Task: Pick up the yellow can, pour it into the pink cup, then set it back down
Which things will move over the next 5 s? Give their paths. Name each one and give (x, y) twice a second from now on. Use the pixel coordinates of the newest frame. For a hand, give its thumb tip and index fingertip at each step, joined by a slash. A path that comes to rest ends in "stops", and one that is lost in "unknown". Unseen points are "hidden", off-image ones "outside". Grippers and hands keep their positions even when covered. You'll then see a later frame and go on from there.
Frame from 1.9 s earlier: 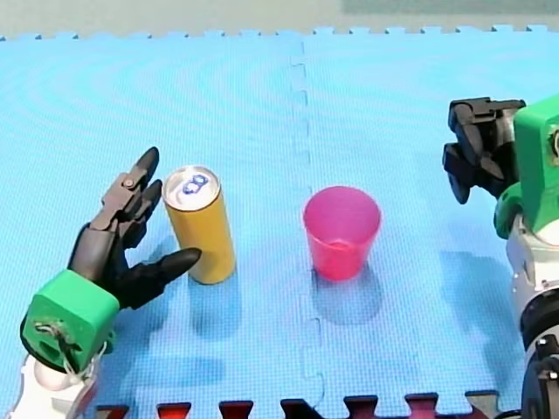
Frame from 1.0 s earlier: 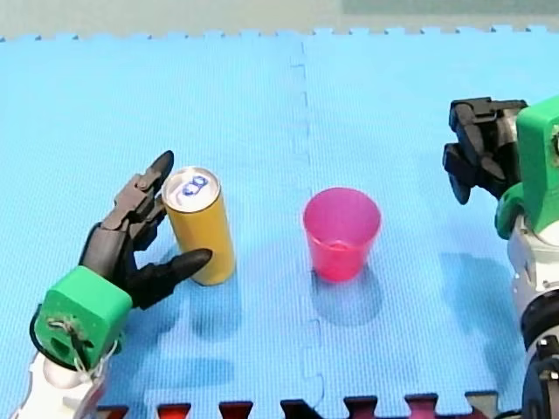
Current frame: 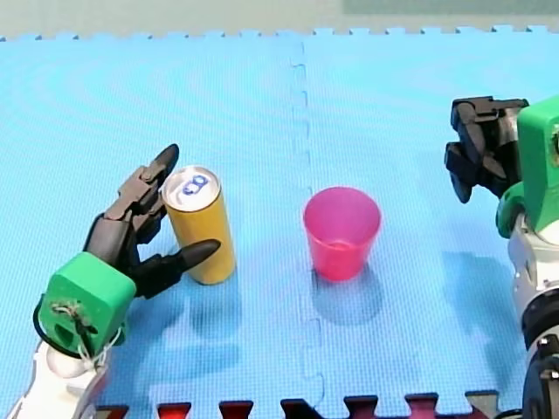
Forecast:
yellow can: (200, 225) (203, 224) (211, 223) (214, 221) (207, 217) (210, 181) (214, 150) (219, 136) (226, 115) (252, 113) (282, 128)
left robot hand: (218, 244)/(176, 146) (229, 237)/(192, 144) (238, 235)/(211, 150) (242, 234)/(221, 154) (233, 228)/(214, 149) (234, 190)/(214, 111) (238, 160)/(217, 79) (246, 152)/(227, 68) (261, 146)/(249, 54) (288, 152)/(283, 57) (314, 170)/(320, 76)
right robot hand: (484, 160)/(480, 155) (485, 160)/(480, 154) (486, 158)/(482, 152) (487, 156)/(483, 151) (486, 156)/(482, 152) (485, 157)/(481, 153) (482, 158)/(478, 153) (480, 157)/(476, 153) (477, 159)/(472, 154) (473, 160)/(469, 156) (470, 161)/(466, 158)

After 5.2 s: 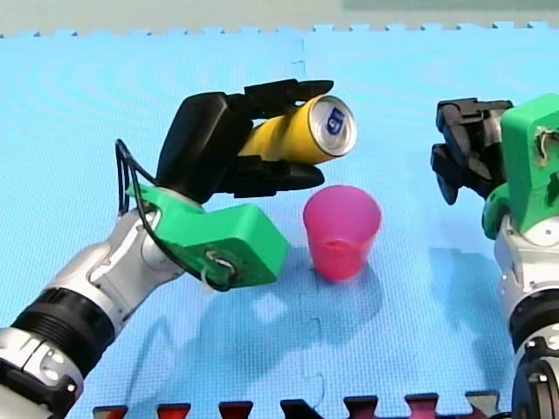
yellow can: (293, 135) (294, 147) (282, 142) (276, 139) (274, 137) (273, 139) (274, 145) (274, 148) (270, 143) (261, 131) (223, 135)
left robot hand: (322, 178)/(332, 84) (318, 189)/(338, 100) (305, 187)/(332, 99) (300, 184)/(329, 97) (297, 182)/(328, 97) (294, 185)/(330, 102) (292, 191)/(333, 112) (289, 192)/(333, 118) (287, 188)/(327, 116) (287, 178)/(316, 96) (260, 171)/(254, 80)

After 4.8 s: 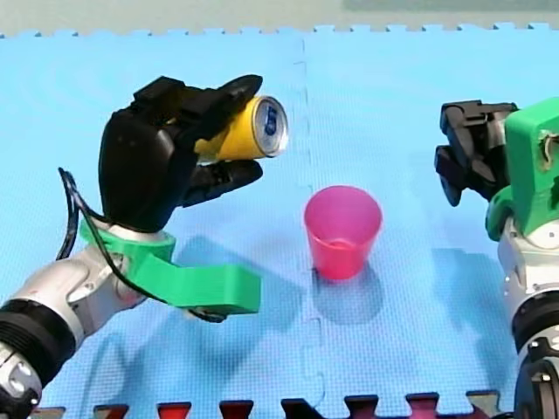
yellow can: (224, 131) (221, 140) (220, 162) (221, 193) (215, 205) (209, 204) (209, 214) (213, 221) (215, 226) (215, 232) (214, 239)
left robot hand: (261, 170)/(260, 79) (258, 172)/(245, 80) (255, 186)/(232, 97) (252, 207)/(220, 125) (239, 212)/(204, 136) (230, 209)/(193, 135) (231, 218)/(193, 145) (239, 227)/(200, 154) (242, 231)/(202, 159) (237, 234)/(198, 166) (231, 239)/(193, 173)
right robot hand: (473, 161)/(469, 159) (476, 163)/(472, 161) (480, 165)/(476, 163) (484, 168)/(479, 166) (490, 169)/(485, 167) (495, 169)/(490, 167) (499, 168)/(493, 166) (506, 166)/(501, 165) (512, 165)/(507, 163) (515, 163)/(511, 159) (518, 162)/(514, 158)

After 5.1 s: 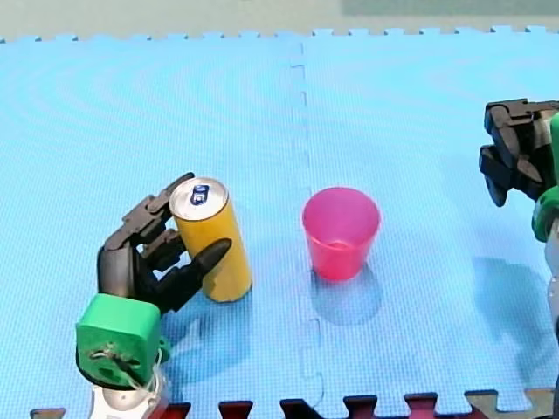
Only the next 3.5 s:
left robot hand: (230, 241)/(192, 175) (239, 241)/(195, 168) (241, 271)/(175, 164) (241, 277)/(169, 161) (237, 269)/(164, 163) (232, 261)/(158, 165) (223, 269)/(150, 167) (216, 282)/(142, 170)

